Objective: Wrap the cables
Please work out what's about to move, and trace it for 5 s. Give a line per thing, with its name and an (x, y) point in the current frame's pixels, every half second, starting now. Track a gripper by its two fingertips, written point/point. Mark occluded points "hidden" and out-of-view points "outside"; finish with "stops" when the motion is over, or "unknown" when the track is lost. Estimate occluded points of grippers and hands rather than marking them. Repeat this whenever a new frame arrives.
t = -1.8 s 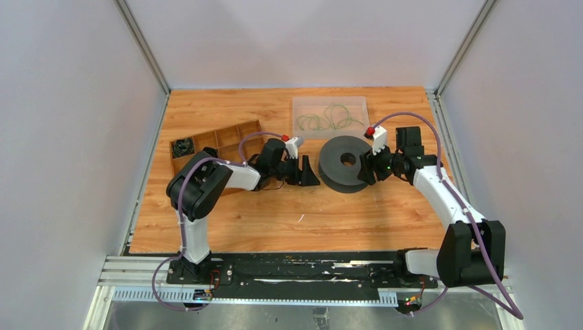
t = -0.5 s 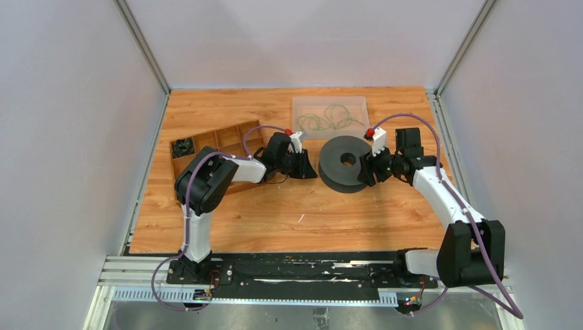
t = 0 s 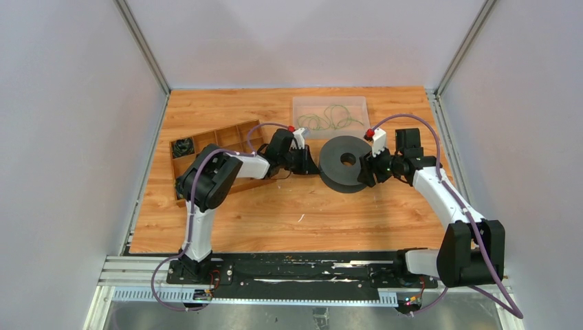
robot's left gripper: (319, 172)/(319, 172) (325, 173)/(325, 173) (330, 173)/(330, 173) (335, 171)/(335, 171) (336, 175)/(337, 174) (333, 178)/(336, 175) (331, 180)/(335, 176) (319, 184)/(328, 182) (309, 171)/(321, 175) (316, 164)/(328, 171) (306, 159)/(318, 171)
robot's right gripper: (358, 179)/(369, 171) (358, 179)/(368, 171) (358, 178)/(368, 170) (358, 178)/(369, 170) (358, 178)/(369, 170) (358, 178)/(369, 170) (358, 178)/(369, 170) (360, 177)/(371, 169) (372, 159)/(389, 151) (369, 161)/(386, 156) (363, 174)/(378, 172)

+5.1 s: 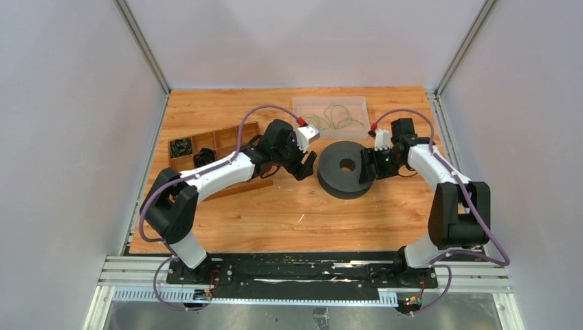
dark grey spool: (345, 170) (332, 170) (329, 170) (329, 170) (329, 170) (329, 170) (328, 170) (326, 170) (323, 173) stops
robot's left gripper: (301, 159)/(313, 172) (285, 156)/(297, 169) (265, 136)/(281, 150) (269, 135)/(285, 148) (282, 142)/(296, 150) (292, 153)/(305, 157) (301, 158)/(313, 161) stops
robot's right gripper: (360, 181)/(374, 178) (337, 201)/(349, 192) (333, 200)/(342, 186) (364, 171)/(377, 167) (361, 170)/(372, 169) (359, 165)/(360, 165) (352, 165)/(352, 165) (346, 165)/(347, 165) (344, 165)/(349, 166) (350, 167)/(355, 167) (355, 172)/(359, 172)

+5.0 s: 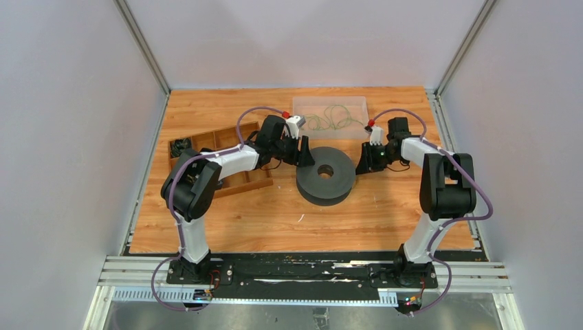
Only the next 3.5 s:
robot's left gripper: (304, 159)/(315, 162) (304, 159)/(314, 162) (303, 161)/(313, 163) (303, 160)/(313, 163) (302, 157)/(313, 160) (294, 139)/(310, 145) (235, 99)/(262, 109) (210, 121)/(238, 130)
robot's right gripper: (355, 172)/(358, 172) (352, 174)/(352, 174) (343, 175)/(343, 175) (342, 173)/(345, 173) (349, 172)/(354, 172) (363, 156)/(372, 155) (386, 133)/(407, 127) (388, 138)/(412, 129)

